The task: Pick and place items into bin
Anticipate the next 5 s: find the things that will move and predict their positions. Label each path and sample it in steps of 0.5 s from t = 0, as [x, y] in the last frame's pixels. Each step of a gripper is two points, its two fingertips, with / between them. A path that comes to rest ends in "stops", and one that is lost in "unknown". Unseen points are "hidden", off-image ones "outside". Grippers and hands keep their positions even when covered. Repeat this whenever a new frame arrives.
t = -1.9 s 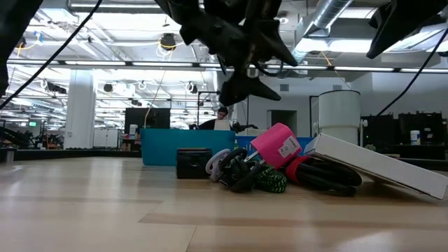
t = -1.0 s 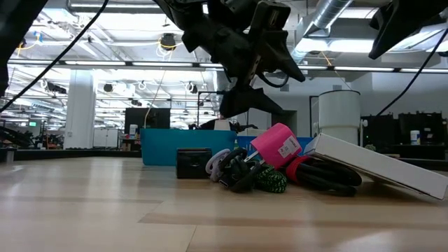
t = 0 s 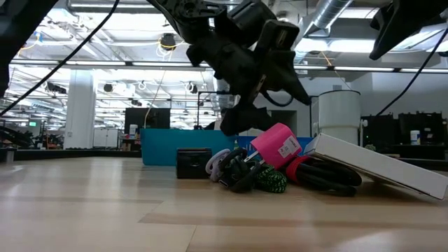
robot's left gripper: [288, 134]/[309, 104] [292, 131]/[312, 98] [298, 140]/[318, 107] [302, 146]/[324, 113] [303, 146]/[324, 112] [306, 147]/[327, 111] [305, 148]/[326, 113] [286, 146]/[303, 117] [276, 36]/outside outside outside
robot's right gripper: [379, 54]/[373, 59] [379, 54]/[373, 59] [379, 54]/[373, 59] [380, 55]/[374, 60] [380, 55]/[374, 60] [380, 55]/[374, 60] [380, 55]/[374, 60] [380, 55]/[374, 60] [379, 53]/[373, 58] [381, 93]/[376, 93] [354, 120]/[353, 120]

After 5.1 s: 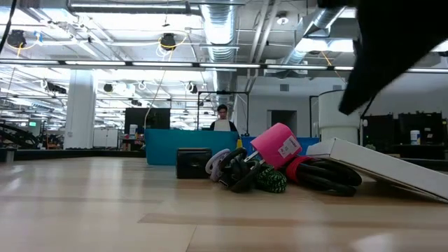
white cardboard box: [383, 169] [383, 169] [383, 169] [383, 169] [384, 176] [384, 175] [388, 172] [388, 145] [339, 79] [279, 76] [266, 94]
robot's right gripper: [346, 110]/[346, 112] [399, 150]/[389, 143] [400, 155]/[390, 145] [379, 157]/[368, 143] [383, 219]/[367, 183] [376, 206]/[369, 188] [387, 197]/[385, 194] [384, 140]/[383, 140] [321, 64]/[321, 64] [272, 67]/[273, 67] [259, 88]/[259, 88]

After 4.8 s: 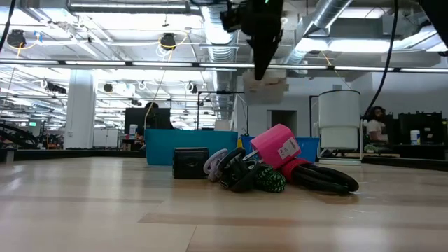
white cardboard box: [265, 86] [267, 106] [267, 110] [269, 110] [270, 111] [267, 114] [266, 116] [260, 131] [261, 136] [264, 138] [266, 140]
robot's right gripper: [259, 78]/[259, 78] [262, 94]/[262, 94] [263, 94]/[263, 94] [265, 95]/[265, 95] [267, 95]/[267, 95] [265, 94]/[265, 96] [263, 96]/[263, 98] [262, 95]/[262, 98] [262, 96]/[262, 100] [282, 84]/[282, 90] [290, 74]/[287, 82]

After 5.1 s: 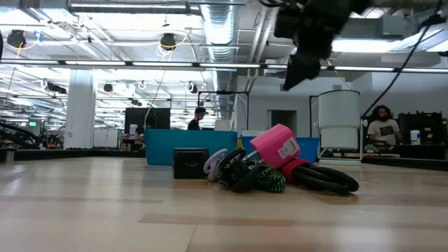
robot's right gripper: [288, 80]/[285, 88] [292, 91]/[289, 100] [296, 132]/[292, 135] [307, 130]/[298, 133] [306, 131]/[297, 135] [300, 116]/[289, 124] [306, 128]/[289, 128] [304, 125]/[288, 125] [304, 117]/[288, 118] [302, 112]/[286, 115] [298, 118]/[281, 117]

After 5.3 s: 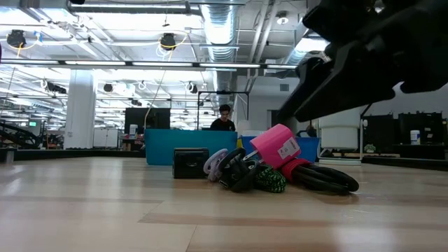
pink wall charger: [275, 146] [275, 146] [275, 146] [274, 145] [272, 145] [270, 136] [273, 115] hidden hidden hidden hidden
robot's right gripper: [298, 117]/[280, 116] [289, 136]/[271, 130] [284, 140]/[268, 135] [282, 140]/[273, 137] [277, 135]/[269, 133] [273, 134]/[267, 130] [268, 91]/[266, 86] [277, 118]/[277, 113] [275, 120]/[275, 113] [298, 124]/[298, 122] [318, 115]/[314, 114]

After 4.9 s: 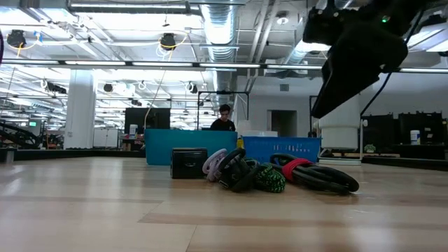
robot's left gripper: outside [159, 5]/outside [174, 55]/[180, 30] [201, 92]/[211, 66] [199, 118]/[207, 104] [195, 129]/[201, 120] [191, 145]/[196, 138] [185, 160]/[188, 156] [188, 160]/[191, 156] [188, 161]/[191, 158] [182, 180]/[184, 177]
robot's right gripper: [316, 116]/[313, 115] [337, 127]/[330, 122] [363, 133]/[349, 124] [384, 138]/[367, 127] [398, 138]/[380, 125] [404, 138]/[383, 125] [402, 138]/[382, 125] stops

